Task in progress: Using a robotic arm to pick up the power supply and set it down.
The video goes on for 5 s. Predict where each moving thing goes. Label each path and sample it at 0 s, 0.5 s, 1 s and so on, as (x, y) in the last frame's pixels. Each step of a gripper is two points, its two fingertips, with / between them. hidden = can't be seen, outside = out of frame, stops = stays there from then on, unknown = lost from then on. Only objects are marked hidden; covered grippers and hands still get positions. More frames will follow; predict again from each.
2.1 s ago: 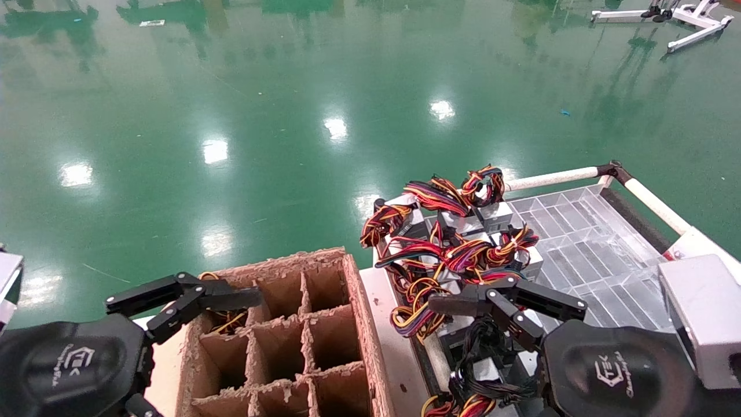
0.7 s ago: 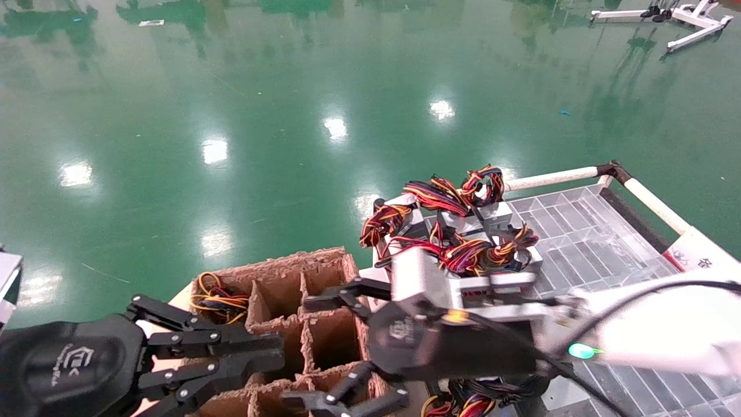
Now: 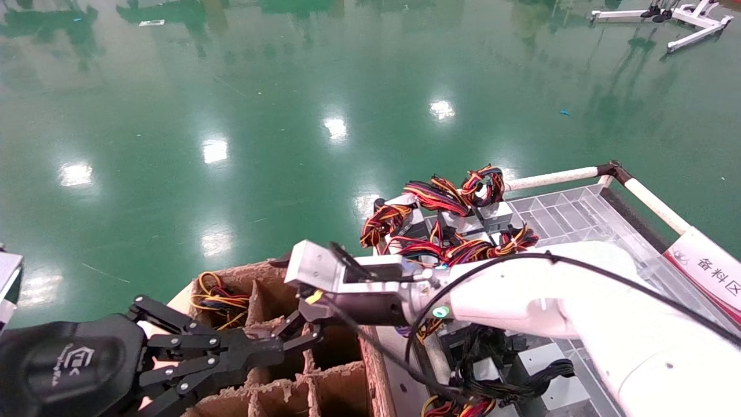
robot's left gripper: (283, 349)/(283, 343) (283, 349)/(283, 343) (283, 353)/(283, 339) (279, 375)/(279, 321) (267, 406)/(268, 301) outside/(261, 294) stops
robot's right gripper: (257, 337)/(273, 281) (229, 354)/(243, 295) (221, 348)/(233, 291) (223, 347)/(232, 292) (221, 342)/(229, 300) (223, 338)/(227, 318) (224, 327)/(225, 322) (223, 309)/(223, 306) (225, 305)/(225, 303) (228, 311)/(229, 304) (229, 325)/(236, 300)

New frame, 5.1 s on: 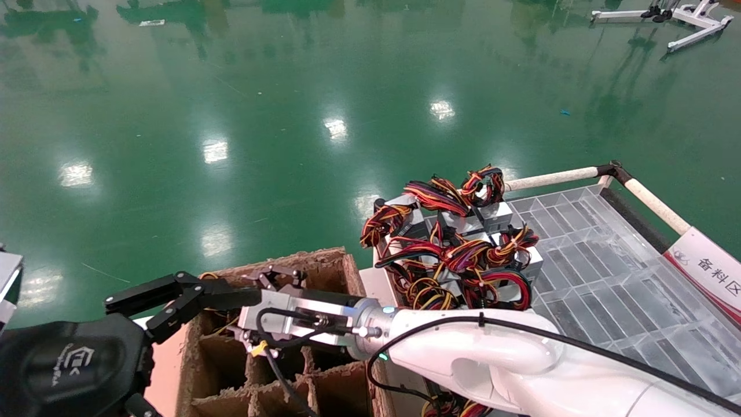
power supply with cable bundle: (226, 317) (226, 317) (226, 317) (226, 317) (226, 317) (226, 317) (226, 317) (226, 310) (225, 295) (223, 266) (258, 213)
robot's right gripper: (228, 328)/(236, 299) (220, 336)/(232, 288) (219, 337)/(232, 283) (218, 334)/(230, 281) (216, 333)/(227, 289) (217, 332)/(223, 310) (216, 324)/(217, 318) (210, 296)/(211, 293) (211, 260)/(213, 257) (198, 215)/(200, 212) (236, 152)/(238, 149)

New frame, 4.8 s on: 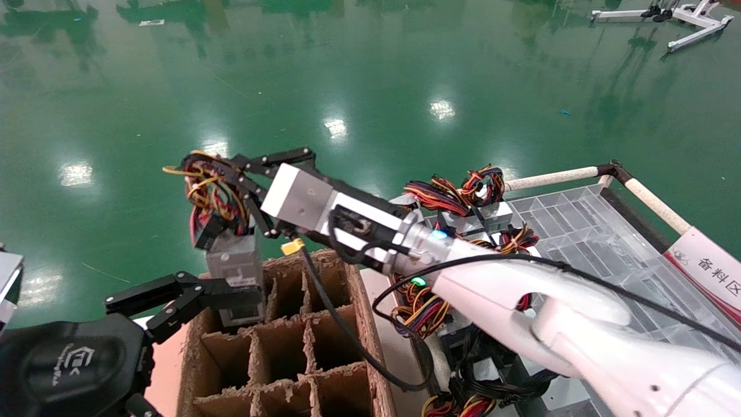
power supply with cable bundle: (227, 240) (318, 159) (461, 160) (543, 171) (584, 189) (592, 215) (553, 255) (543, 264) (548, 266) (556, 270) (575, 293)
robot's right gripper: (215, 175)/(217, 172) (307, 108)/(308, 105) (463, 79)/(465, 76) (603, 106)/(606, 102) (640, 149)/(643, 146) (627, 177)/(629, 174) (578, 207)/(580, 205) (550, 222)/(552, 220) (560, 233)/(562, 231) (582, 250)/(585, 248) (602, 267)/(604, 265)

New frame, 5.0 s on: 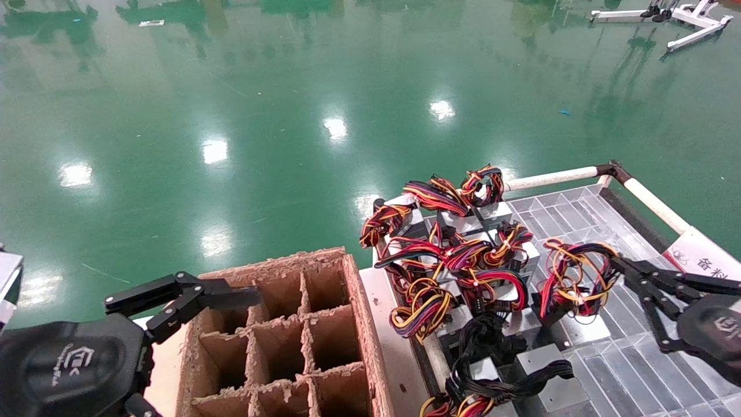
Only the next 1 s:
power supply with cable bundle: (575, 293) (546, 297) (546, 297)
robot's right gripper: (602, 267)/(604, 265) (594, 269)/(599, 266) (566, 246)/(583, 232)

